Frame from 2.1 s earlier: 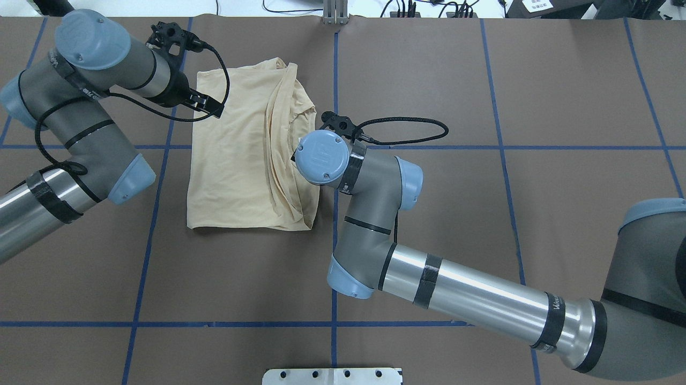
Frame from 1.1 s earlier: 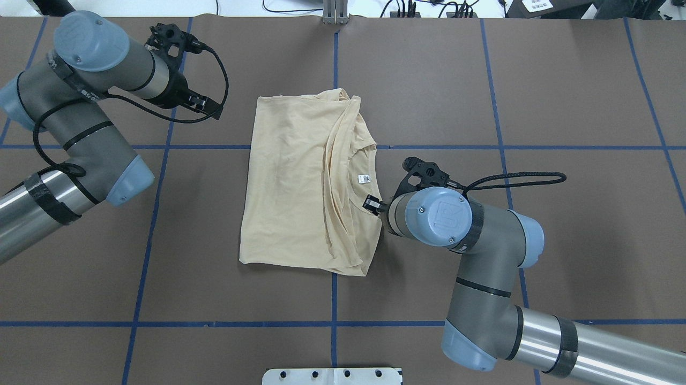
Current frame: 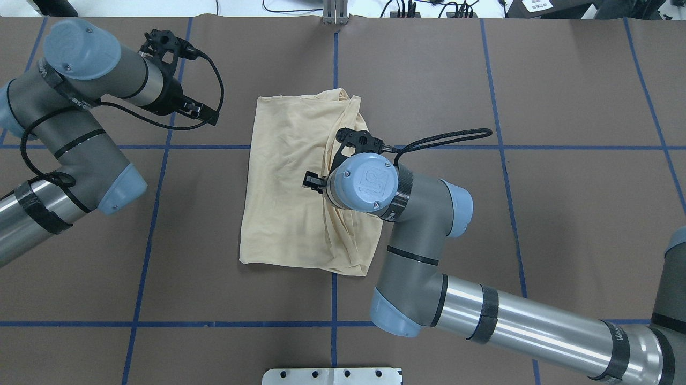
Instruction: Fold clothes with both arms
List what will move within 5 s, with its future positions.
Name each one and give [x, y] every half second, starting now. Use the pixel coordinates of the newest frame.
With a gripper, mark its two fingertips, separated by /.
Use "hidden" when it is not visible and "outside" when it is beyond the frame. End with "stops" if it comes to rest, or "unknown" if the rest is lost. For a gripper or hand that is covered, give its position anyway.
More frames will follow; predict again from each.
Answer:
robot's left gripper: [181, 107]/[215, 121] [182, 108]/[216, 122] [182, 108]/[216, 123] [183, 110]/[217, 124] [196, 127]/[231, 138] [224, 212]/[262, 212] [238, 256]/[274, 252] [239, 259]/[270, 255] [241, 259]/[269, 255] [245, 258]/[266, 256] [257, 255]/[258, 255]
robot's right gripper: [316, 186]/[351, 197] [325, 196]/[337, 199] [331, 201]/[333, 202] [367, 214]/[367, 214] [372, 191]/[393, 196] [409, 196]/[448, 208] [416, 200]/[455, 214] [413, 203]/[452, 216] [412, 204]/[451, 217] [411, 205]/[450, 218] [402, 214]/[440, 229]

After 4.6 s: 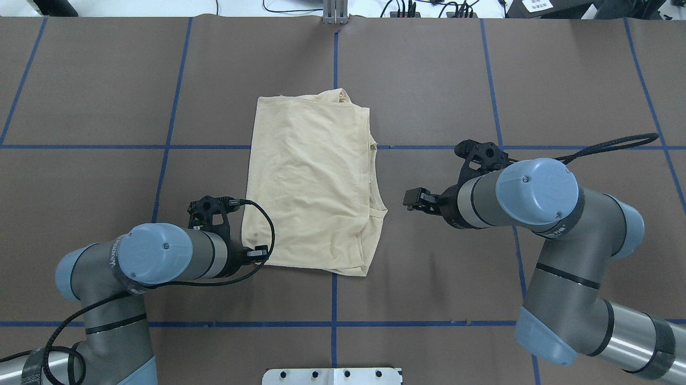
cream shirt: [311, 185] [311, 185] [311, 185] [311, 185] [311, 185] [311, 185] [312, 185] [313, 185] [319, 202] [325, 259] [324, 249]
robot's left gripper: [250, 257]/[262, 256] [258, 255]/[259, 255] [259, 255]/[260, 255] [259, 255]/[260, 255] [259, 255]/[260, 255] [259, 255]/[260, 255] [260, 255]/[261, 255] [262, 256]/[263, 256] [271, 274]/[272, 274] [251, 304]/[253, 304] [265, 237]/[266, 237]
robot's right gripper: [410, 207]/[449, 220] [396, 219]/[432, 236] [369, 231]/[395, 252] [351, 238]/[375, 258] [352, 250]/[374, 267] [355, 256]/[372, 270] [358, 260]/[365, 266] [358, 259]/[359, 260] [379, 273]/[380, 274] [405, 297]/[406, 298] [376, 247]/[377, 248]

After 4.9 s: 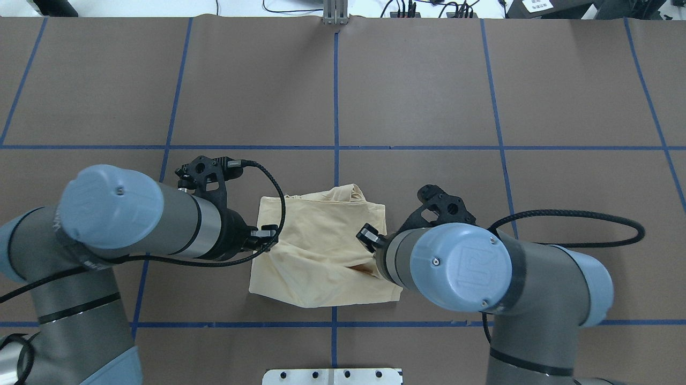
cream shirt: [325, 250] [319, 241] [317, 231] [318, 225] stops
robot's left gripper: [265, 247]/[267, 247] [256, 202]/[257, 202] [261, 186]/[262, 186] [258, 170]/[267, 170] [223, 155]/[263, 160] [144, 148]/[182, 163] outside/[20, 142] outside outside outside outside
robot's right gripper: [380, 256]/[381, 257] [366, 213]/[367, 214] [363, 186]/[364, 187] [368, 174]/[379, 180] [375, 148]/[412, 168] [465, 134]/[510, 147] [626, 142]/[676, 139] outside outside outside outside

